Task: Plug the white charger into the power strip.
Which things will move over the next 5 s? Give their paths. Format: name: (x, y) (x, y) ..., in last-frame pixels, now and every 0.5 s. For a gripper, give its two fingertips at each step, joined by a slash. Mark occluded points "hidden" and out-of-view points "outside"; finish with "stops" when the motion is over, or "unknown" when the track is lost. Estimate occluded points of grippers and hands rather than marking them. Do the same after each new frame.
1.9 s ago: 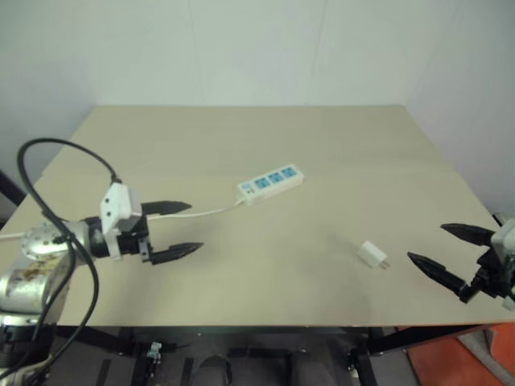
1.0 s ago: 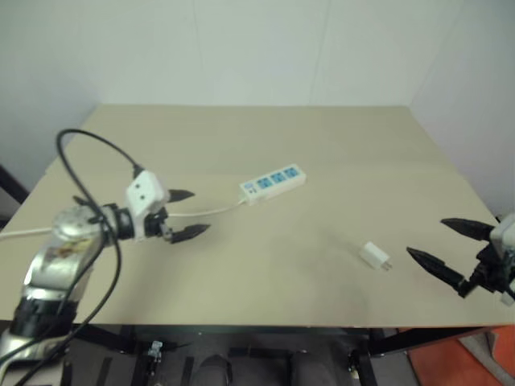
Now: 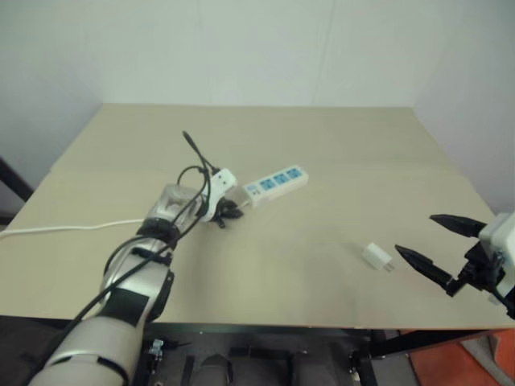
white power strip with blue sockets: (276, 186) (268, 201) (270, 247) (271, 247) (272, 247) (273, 249) (277, 257) (282, 263) stops
white charger: (374, 256) (374, 256) (378, 258) stops
left gripper: (237, 207)/(244, 214) (231, 226)/(233, 231) (216, 249)/(216, 265) (230, 243)/(232, 265) (245, 236)/(247, 266) (250, 235)/(254, 266) (253, 240)/(257, 271) (259, 244)/(260, 276) stops
right gripper: (430, 217)/(395, 245) (426, 216)/(392, 245) (419, 218)/(388, 248) (416, 219)/(385, 249) (413, 220)/(382, 250) (411, 219)/(381, 250) (400, 208)/(373, 239) (384, 204)/(358, 227) (382, 228)/(359, 243) (382, 246)/(361, 262) (377, 250)/(357, 264)

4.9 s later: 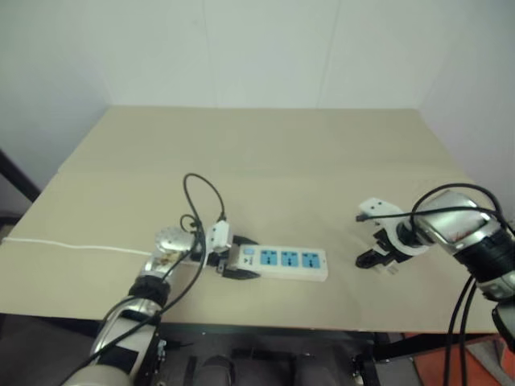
white charger: (381, 261) (381, 261) (352, 186) (309, 201) (269, 220) (266, 232) (263, 243) (274, 252) stops
right gripper: (378, 249)/(356, 265) (373, 252)/(360, 261) (342, 178)/(336, 183) (299, 191)/(294, 200) (260, 210)/(255, 222) (257, 221)/(252, 234) (254, 232)/(249, 245) (266, 240)/(262, 256) (265, 240)/(260, 256) (265, 241)/(259, 257) (269, 243)/(261, 260)

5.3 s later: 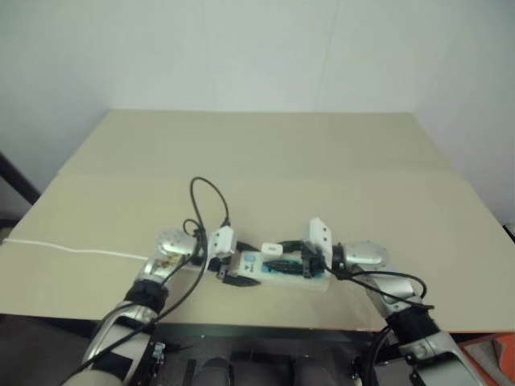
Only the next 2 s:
left gripper: (260, 251)/(262, 283) (253, 247)/(251, 281) (245, 243)/(239, 279) (225, 234)/(219, 271) (208, 229)/(201, 267)
right gripper: (273, 244)/(263, 263) (291, 240)/(282, 269) (314, 235)/(306, 269) (351, 235)/(341, 269) (384, 238)/(371, 273)

